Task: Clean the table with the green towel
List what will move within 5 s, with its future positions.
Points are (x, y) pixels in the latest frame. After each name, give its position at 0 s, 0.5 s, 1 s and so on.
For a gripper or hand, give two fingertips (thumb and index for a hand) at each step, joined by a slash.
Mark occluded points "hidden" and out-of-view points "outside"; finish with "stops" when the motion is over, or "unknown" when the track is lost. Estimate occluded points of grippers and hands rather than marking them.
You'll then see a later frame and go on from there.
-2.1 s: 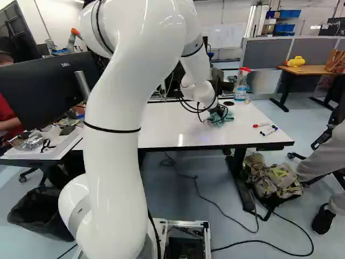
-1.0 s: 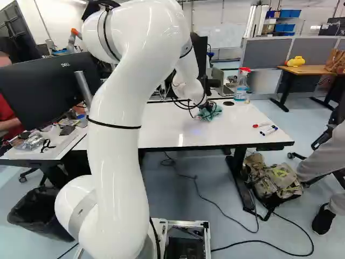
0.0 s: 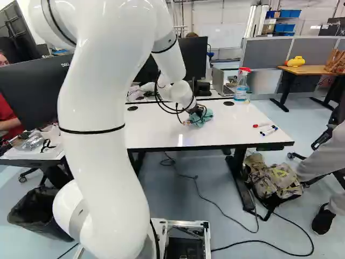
green towel: (201, 117) (203, 120) (210, 120) (215, 119) (220, 117) (219, 115) (212, 115) (205, 116) (199, 117) (193, 118) (188, 118)
robot's right gripper: (198, 117)/(202, 118) (200, 121)/(204, 121) (208, 120)/(212, 121) (215, 118)/(219, 119) (221, 116)/(225, 117) (217, 114)/(220, 115) (209, 114)/(213, 115) (201, 115)/(205, 115) (195, 117)/(199, 117) (191, 119)/(195, 120) (188, 116)/(191, 117)

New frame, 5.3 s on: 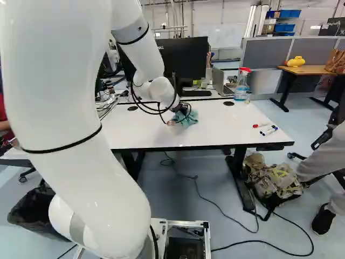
green towel: (185, 118) (180, 120) (181, 118) (185, 113) (193, 106) (201, 102) (210, 101) (217, 100) (218, 104) (219, 107) (220, 111)
robot's right gripper: (183, 115)/(187, 115) (177, 118)/(181, 118) (177, 118)/(181, 118) (184, 111)/(188, 111) (192, 103)/(196, 103) (200, 100)/(204, 100) (208, 99)/(212, 99) (216, 97)/(220, 98) (219, 99)/(223, 100) (219, 104)/(222, 105) (218, 109)/(222, 110)

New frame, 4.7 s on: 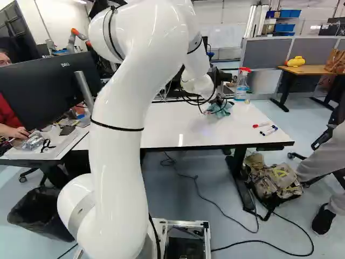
green towel: (220, 109) (220, 112) (219, 113) (216, 114) (212, 116) (207, 118) (207, 120) (213, 121) (220, 120) (218, 118) (216, 116)
robot's right gripper: (218, 106)/(222, 107) (218, 110)/(221, 111) (217, 113)/(221, 113) (218, 115)/(221, 116) (212, 117)/(216, 118) (205, 118)/(208, 119) (203, 121)/(207, 122) (211, 121)/(215, 122) (218, 119)/(222, 120) (222, 116)/(226, 117) (217, 114)/(221, 114)

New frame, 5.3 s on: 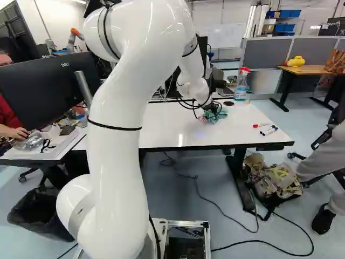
green towel: (215, 114) (208, 115) (203, 117) (204, 120) (211, 120) (219, 119) (222, 116) (224, 114) (222, 112) (217, 113) (210, 116)
robot's right gripper: (213, 114)/(216, 115) (205, 115)/(209, 116) (199, 118)/(203, 118) (201, 120)/(205, 121) (209, 119)/(213, 120) (216, 118)/(220, 119) (222, 115)/(226, 116) (222, 114)/(225, 115) (220, 111)/(224, 112) (215, 111)/(219, 112) (209, 113)/(213, 114)

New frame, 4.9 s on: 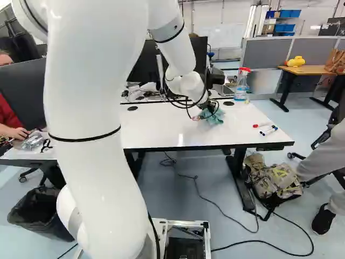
green towel: (212, 115) (205, 118) (196, 121) (194, 121) (192, 118) (185, 112) (177, 109) (169, 106) (162, 105) (154, 103) (146, 103)
robot's right gripper: (210, 113)/(214, 114) (203, 115)/(207, 116) (195, 118)/(199, 118) (193, 118)/(197, 119) (192, 116)/(196, 117) (184, 110)/(188, 110) (175, 105)/(179, 105) (167, 104)/(171, 104) (160, 103)/(164, 103) (152, 102)/(156, 102) (145, 102)/(149, 101)

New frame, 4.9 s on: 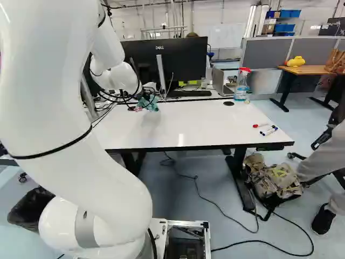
green towel: (148, 103) (141, 102) (135, 101) (128, 101) (122, 101) (117, 102) (117, 111) (118, 117) stops
human hand: outside outside (17, 131)/(20, 137) (20, 130)/(23, 136) (23, 130)/(25, 135) (24, 129)/(27, 134) (24, 129)/(27, 135) (24, 129)/(27, 135) (23, 129)/(26, 135) outside outside
robot's right gripper: (147, 102)/(150, 102) (140, 101)/(143, 101) (133, 101)/(137, 100) (126, 100)/(130, 100) (120, 100)/(124, 99) (114, 100)/(118, 99) (108, 100)/(122, 98) (106, 100)/(125, 97) (112, 100)/(132, 97) (118, 101)/(138, 98) (123, 102)/(143, 100)

